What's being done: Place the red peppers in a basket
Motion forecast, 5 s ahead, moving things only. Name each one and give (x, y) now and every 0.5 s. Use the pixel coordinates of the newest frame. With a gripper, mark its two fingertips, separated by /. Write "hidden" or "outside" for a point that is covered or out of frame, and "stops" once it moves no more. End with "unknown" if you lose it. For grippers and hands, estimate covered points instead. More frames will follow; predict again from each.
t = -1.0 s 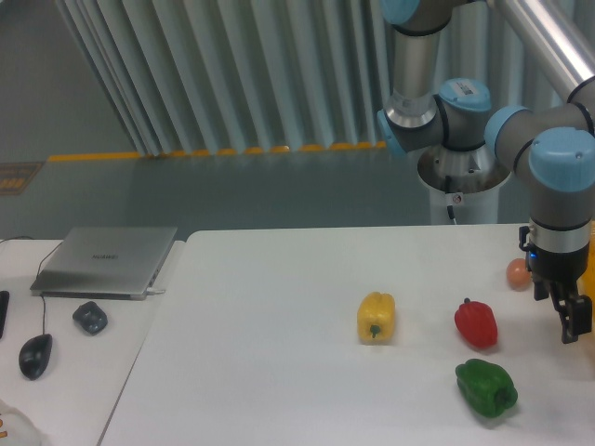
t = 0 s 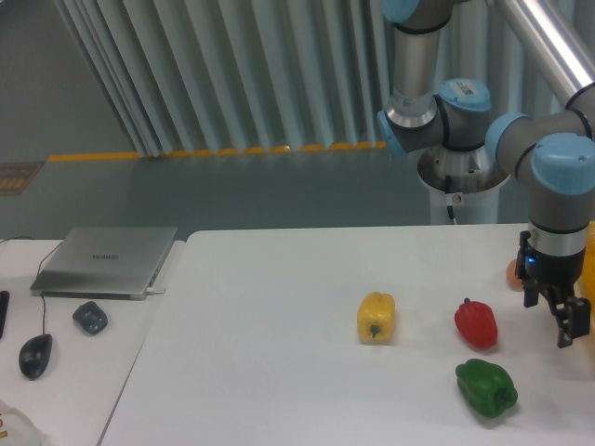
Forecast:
gripper: (562, 337)/(532, 300) (580, 342)/(545, 308) (512, 341)/(477, 310) (513, 330)/(461, 315) (531, 319)/(477, 317) (508, 318)/(456, 317) (501, 321)/(450, 320) (505, 323)/(454, 323) (504, 326)/(454, 325) (498, 329)/(462, 329) (499, 324)/(466, 324)

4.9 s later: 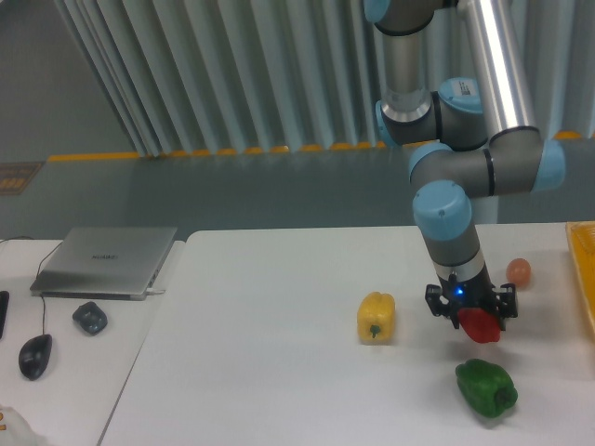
red bell pepper: (479, 321) (496, 298) (509, 294) (559, 279) (593, 269) hidden hidden hidden hidden hidden hidden
gripper: (496, 328)/(463, 328) (514, 303)/(481, 295) (523, 305)/(501, 284) (563, 292)/(547, 267) outside outside outside outside outside outside (588, 293)/(568, 256)

